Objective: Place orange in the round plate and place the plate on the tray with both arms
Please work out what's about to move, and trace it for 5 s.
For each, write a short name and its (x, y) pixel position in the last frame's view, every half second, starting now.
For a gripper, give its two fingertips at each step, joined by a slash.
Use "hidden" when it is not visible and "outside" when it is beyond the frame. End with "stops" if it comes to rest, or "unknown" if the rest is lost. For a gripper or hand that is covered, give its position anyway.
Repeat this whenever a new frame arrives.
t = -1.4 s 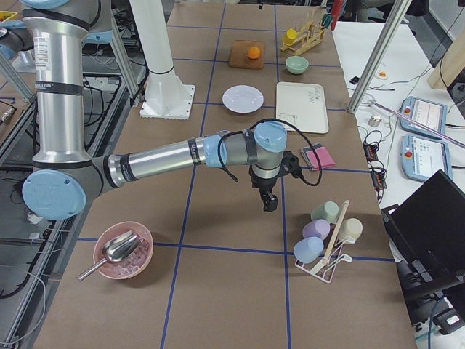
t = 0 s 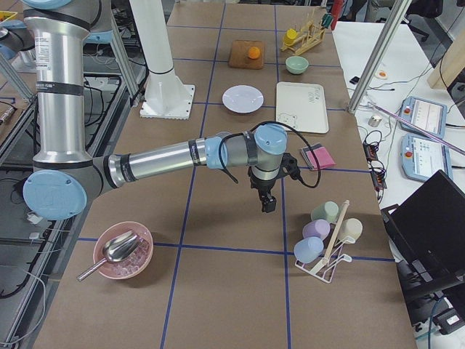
robot's left gripper: (267, 2)/(261, 6) (265, 2)/(259, 6) (266, 2)/(260, 6) (266, 4)/(259, 8) (267, 12)/(260, 15) (263, 25)/(256, 30) (257, 38)/(250, 43) (257, 42)/(250, 48) (258, 47)/(251, 53) (257, 51)/(250, 57) (256, 54)/(250, 59)
robot's right gripper: (254, 188)/(264, 210) (255, 187)/(266, 208) (255, 185)/(266, 206) (254, 182)/(265, 203) (254, 178)/(266, 198) (255, 177)/(268, 196) (253, 178)/(266, 197) (253, 180)/(266, 199) (256, 180)/(268, 199) stops

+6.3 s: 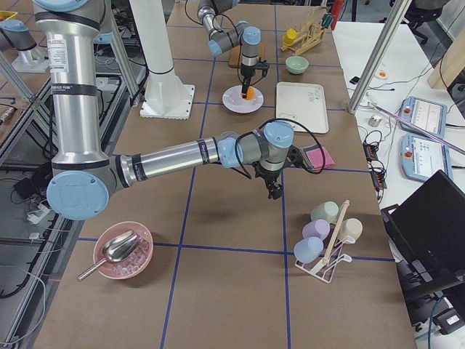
robot's left gripper: (248, 91)/(245, 98) (246, 95)/(243, 103) (244, 96)/(240, 104) (246, 88)/(243, 97) (255, 69)/(251, 76) (260, 61)/(256, 68) (262, 59)/(257, 67) stops
robot's right gripper: (258, 177)/(270, 196) (258, 176)/(270, 195) (258, 176)/(270, 195) (260, 171)/(269, 191) (263, 153)/(266, 173) (270, 133)/(268, 153) (267, 106)/(261, 124) (249, 93)/(242, 109) (240, 94)/(233, 108) (241, 97)/(235, 111) (241, 99)/(235, 112)

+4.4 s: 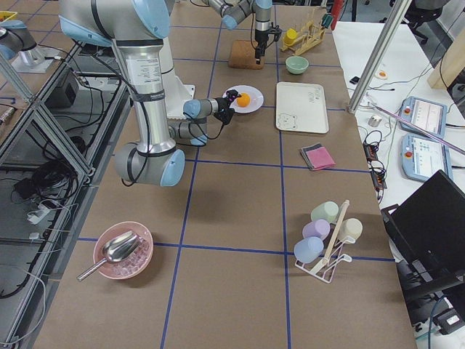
orange: (243, 100) (243, 100) (243, 100) (246, 98) (255, 92) (268, 87) (287, 81) (307, 87) (307, 93) (306, 99) (306, 102)
white round plate: (243, 99) (243, 99) (243, 99) (244, 97) (250, 91) (261, 84) (281, 77) (301, 84) (301, 91) (301, 97) (300, 100)
robot's left gripper: (264, 58)/(259, 66) (263, 58)/(259, 66) (263, 58)/(259, 66) (263, 58)/(259, 66) (263, 58)/(259, 66) (265, 56)/(261, 63) (273, 39)/(268, 45) (275, 14)/(269, 19) (272, 2)/(265, 8) outside/(264, 6) outside
robot's right gripper: (241, 96)/(234, 110) (241, 98)/(235, 112) (242, 99)/(235, 112) (242, 100)/(237, 112) (243, 103)/(242, 104) (254, 92)/(253, 92) (275, 88)/(275, 89) (294, 92)/(294, 92) (294, 101)/(294, 101) (294, 101)/(289, 109) (280, 104)/(276, 120)

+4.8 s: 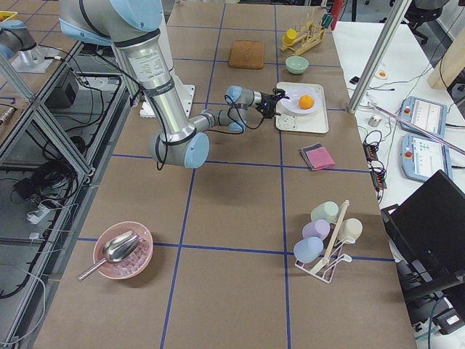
robot's right gripper: (288, 99)/(281, 114) (281, 121)/(279, 139) (295, 154)/(301, 174) (289, 194)/(304, 214) (270, 206)/(287, 227) (262, 209)/(277, 231) (260, 207)/(275, 230) (260, 204)/(274, 227) (261, 198)/(275, 221) (261, 195)/(275, 217) (259, 194)/(273, 216)

